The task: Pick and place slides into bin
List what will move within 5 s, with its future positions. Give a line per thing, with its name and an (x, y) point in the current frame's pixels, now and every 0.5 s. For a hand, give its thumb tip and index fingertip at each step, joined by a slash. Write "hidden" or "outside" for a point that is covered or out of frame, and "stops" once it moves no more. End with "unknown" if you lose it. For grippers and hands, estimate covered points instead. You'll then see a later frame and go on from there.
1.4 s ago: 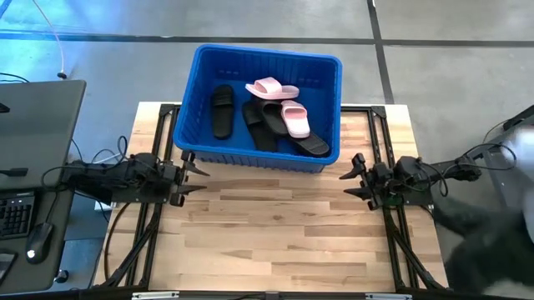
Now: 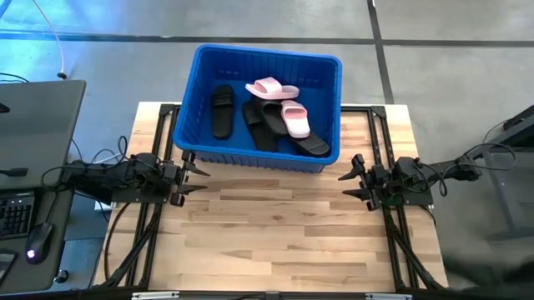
human hand: outside outside outside outside outside outside outside outside outside (19, 245)/(30, 245) (34, 230)/(51, 231)

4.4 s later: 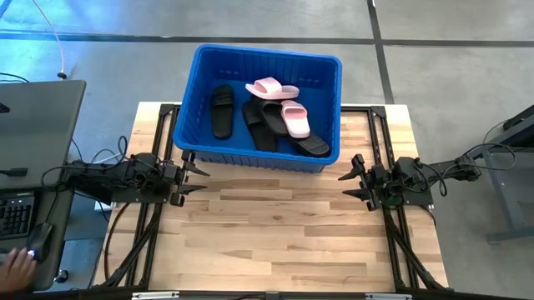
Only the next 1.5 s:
human hand: (15, 249)/(25, 248) (33, 230)/(50, 231) (38, 232)/(53, 233) (38, 232)/(53, 233)

